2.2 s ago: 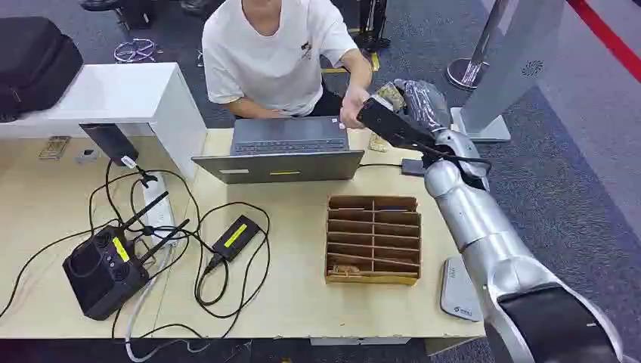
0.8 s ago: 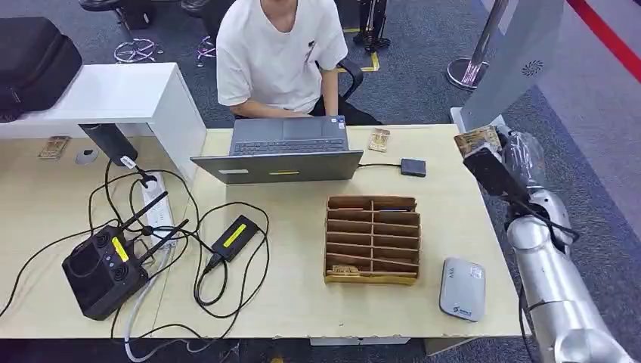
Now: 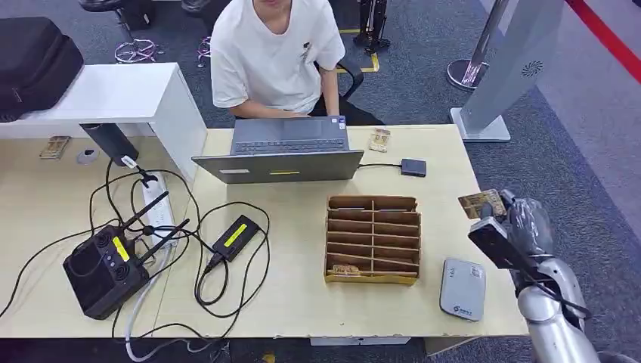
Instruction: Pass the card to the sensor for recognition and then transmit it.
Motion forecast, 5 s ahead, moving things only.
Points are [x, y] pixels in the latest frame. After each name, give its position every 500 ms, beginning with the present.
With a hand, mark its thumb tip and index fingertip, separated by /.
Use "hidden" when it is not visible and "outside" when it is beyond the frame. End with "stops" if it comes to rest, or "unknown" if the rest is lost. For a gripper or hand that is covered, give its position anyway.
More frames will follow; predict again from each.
tan printed card: [483, 205] [475, 229] [488, 245] [493, 260] [473, 209] [448, 138] [409, 86] [364, 85] hidden [386, 130] [381, 132]
tan printed card: [346, 272] [346, 272] [346, 272] [346, 272] [346, 271] [348, 271] [353, 270] [359, 269] [360, 268] [358, 268] [353, 267]
brown cardboard divider box: [373, 240] [373, 240] [373, 240] [373, 240] [374, 239] [375, 239] [380, 239] [385, 238] [387, 237] [384, 237] [380, 236]
robot hand: [486, 208]/[502, 194] [479, 231]/[494, 218] [492, 247]/[506, 235] [497, 262]/[511, 249] [477, 211]/[491, 197] [450, 142]/[465, 124] [408, 91]/[421, 69] [354, 93]/[359, 67] [354, 117]/[370, 60] [374, 151]/[402, 80] [396, 205]/[429, 143]
human hand on the right: outside outside outside [324, 115]/[330, 121] [331, 104]/[338, 109] [347, 91]/[353, 99] [394, 86]/[385, 105] [358, 82]/[350, 92] [377, 86]/[380, 98] [380, 115]/[393, 124] [369, 130]/[388, 140]
human hand on the left: [306, 115]/[316, 120] [306, 116]/[316, 121] [306, 116]/[316, 121] [319, 114]/[328, 119] [322, 111]/[331, 118] [319, 112]/[327, 119] [316, 114]/[324, 120] [311, 112]/[320, 120] [319, 112]/[328, 119] [322, 109]/[331, 116] [317, 108]/[325, 115]

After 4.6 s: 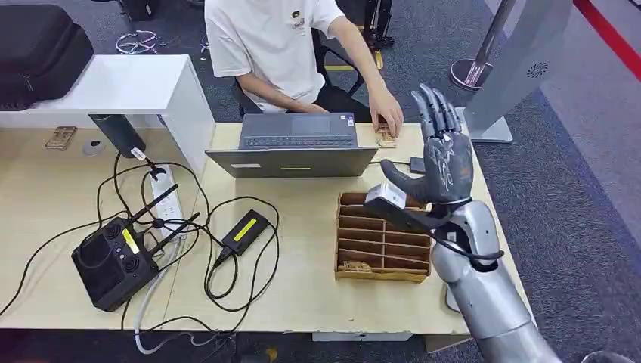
robot hand: [384, 162]/[415, 92] [400, 221]/[435, 162] [404, 256]/[438, 199] [386, 295]/[412, 237] [365, 312]/[382, 255] [356, 316]/[372, 257] [352, 304]/[368, 247] [349, 289]/[364, 233] [351, 282]/[368, 227] [357, 281]/[377, 226] [361, 283]/[383, 228]
human hand on the right: [377, 128]/[393, 135] [367, 131]/[387, 141] [365, 138]/[380, 146] stops
human hand on the left: [322, 108]/[330, 115] [315, 108]/[323, 115] [316, 111]/[325, 117] [308, 112]/[317, 118] [308, 112]/[317, 118] [309, 112]/[317, 118] stops

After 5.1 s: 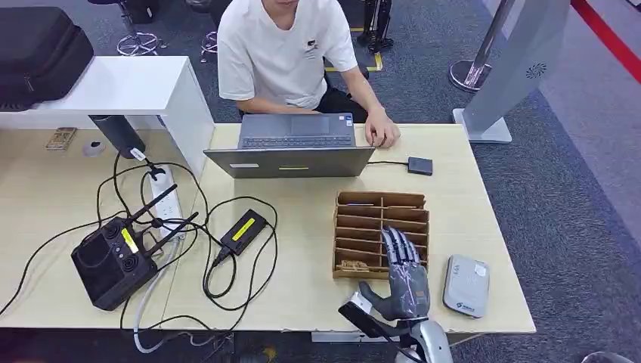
robot hand: [362, 284]/[384, 230] [367, 281]/[384, 238] [380, 261]/[382, 253] [383, 262]/[384, 253] [381, 262]/[385, 248] [371, 267]/[389, 233] [360, 275]/[395, 221] [345, 292]/[376, 234] [331, 309]/[349, 250] [337, 308]/[349, 252] [347, 304]/[355, 250]

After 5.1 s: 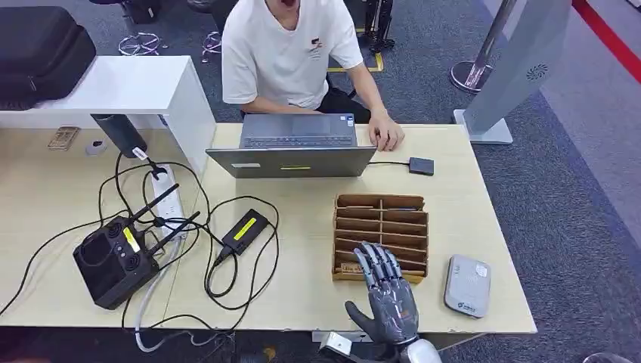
tan printed card: [354, 270] [355, 270] [356, 271] [359, 273] [361, 278] [363, 262] [364, 238] [354, 182] [332, 117] [333, 100] [365, 118]
robot hand: [349, 303]/[357, 250] [350, 299]/[359, 245] [352, 294]/[363, 240] [361, 279]/[361, 268] [362, 277]/[365, 266] [368, 260]/[369, 246] [372, 235]/[371, 219] [367, 174]/[363, 161] [345, 107]/[339, 93] [329, 92]/[326, 65] [332, 109]/[331, 61]
human hand on the right: [373, 142]/[382, 149] [377, 129]/[387, 134] [356, 118]/[361, 123] [332, 100]/[342, 111] [325, 102]/[334, 112] [328, 103]/[336, 113] [330, 103]/[338, 113] [331, 103]/[339, 113] [330, 77]/[336, 90] [330, 85]/[338, 98] [360, 109]/[368, 119]
human hand on the left: [317, 111]/[325, 117] [318, 111]/[327, 117] [320, 111]/[330, 117] [335, 97]/[346, 109] [327, 100]/[337, 111] [327, 101]/[337, 112] [327, 101]/[337, 112] [327, 101]/[337, 112] [318, 102]/[328, 112] stops

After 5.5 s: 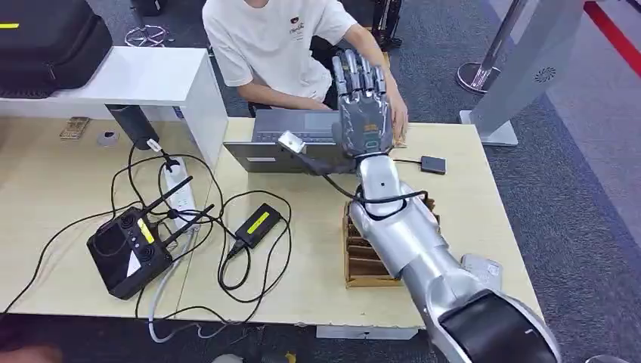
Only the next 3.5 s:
brown cardboard divider box: [393, 243] [385, 242] [382, 241] stops
robot hand: [335, 126]/[335, 58] [491, 92]/[511, 19] [597, 135]/[630, 67] [585, 160]/[612, 98] [587, 184]/[612, 128] outside outside outside
human hand on the right: [391, 132]/[398, 139] [378, 130]/[392, 137] [375, 136]/[391, 142] [375, 138]/[388, 146] [377, 137]/[389, 141] [357, 128]/[368, 134] [330, 118]/[341, 126] [309, 110]/[319, 120]
human hand on the left: [322, 105]/[333, 112] [314, 104]/[322, 111] [312, 106]/[320, 112] [315, 105]/[324, 112] [315, 106]/[324, 112] [312, 106]/[321, 113] [308, 106]/[317, 113] [306, 106]/[314, 113]

